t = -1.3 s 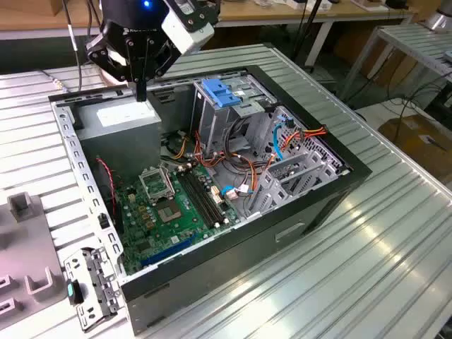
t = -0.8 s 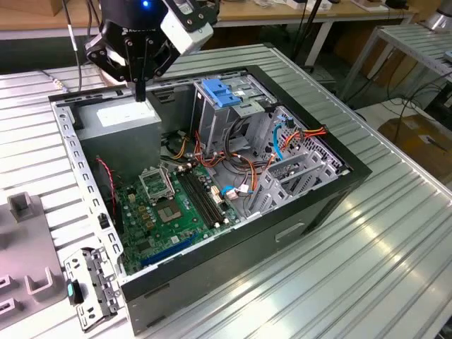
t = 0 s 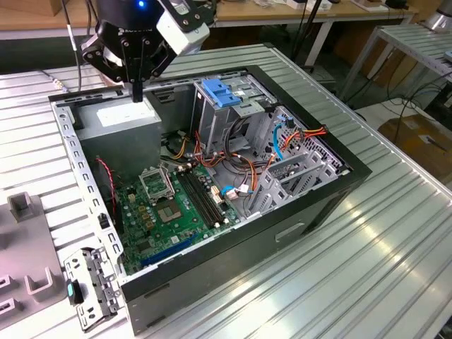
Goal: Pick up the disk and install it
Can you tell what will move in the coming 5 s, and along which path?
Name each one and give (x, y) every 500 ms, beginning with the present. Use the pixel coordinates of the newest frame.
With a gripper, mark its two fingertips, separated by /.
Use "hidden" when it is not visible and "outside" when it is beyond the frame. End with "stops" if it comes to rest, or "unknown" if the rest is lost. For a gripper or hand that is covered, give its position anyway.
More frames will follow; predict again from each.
gripper: (140, 102)/(139, 102) (137, 102)/(137, 102) (136, 103)/(136, 103) (135, 103)/(135, 103) (135, 103)/(134, 103) (133, 103)/(133, 103) (132, 103)/(132, 104) (131, 104)/(130, 104) (129, 105)/(128, 105) (126, 105)/(126, 105) (124, 106)/(124, 106)

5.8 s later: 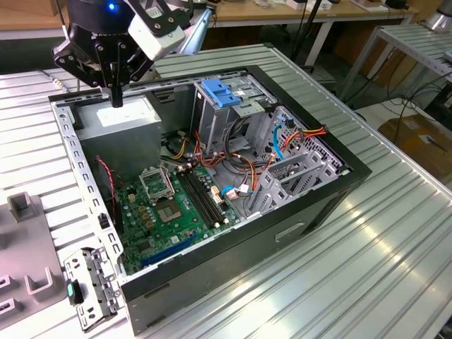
gripper: (120, 107)/(119, 107) (117, 108)/(117, 108) (114, 109)/(114, 109) (111, 109)/(110, 109) (108, 110)/(108, 110) (107, 110)/(106, 111) (105, 111)/(105, 111) (103, 111)/(103, 111) (101, 112)/(101, 112) (98, 113)/(98, 113) (97, 113)/(96, 113)

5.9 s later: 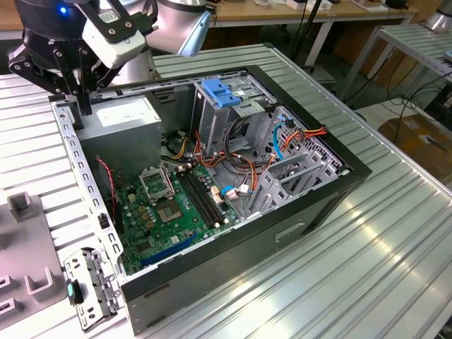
gripper: (89, 115)/(89, 115) (85, 116)/(85, 116) (81, 117)/(81, 117) (78, 118)/(78, 118) (75, 119)/(75, 119) (73, 119)/(72, 119) (70, 120)/(69, 120) (65, 121)/(65, 121) (62, 122)/(62, 122) (59, 123)/(59, 123) (57, 123)/(57, 123)

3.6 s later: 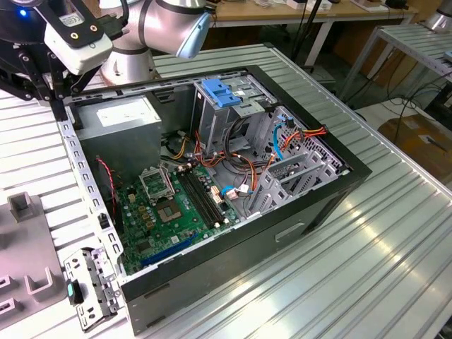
gripper: (65, 121)/(64, 121) (62, 122)/(61, 122) (59, 123)/(58, 123) (56, 123)/(56, 123) (53, 124)/(52, 124) (50, 125)/(49, 125) (47, 126)/(47, 126) (45, 126)/(44, 127) (42, 127)/(41, 127) (39, 128)/(38, 128) (35, 129)/(35, 129)

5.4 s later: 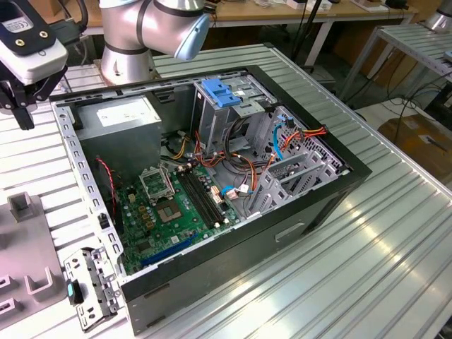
gripper: (32, 130)/(32, 130) (29, 131)/(29, 131) (27, 132)/(26, 132) (23, 132)/(23, 133) (20, 133)/(19, 134) (18, 134)/(17, 134) (14, 135)/(14, 135) (4, 135)/(4, 135) outside outside outside

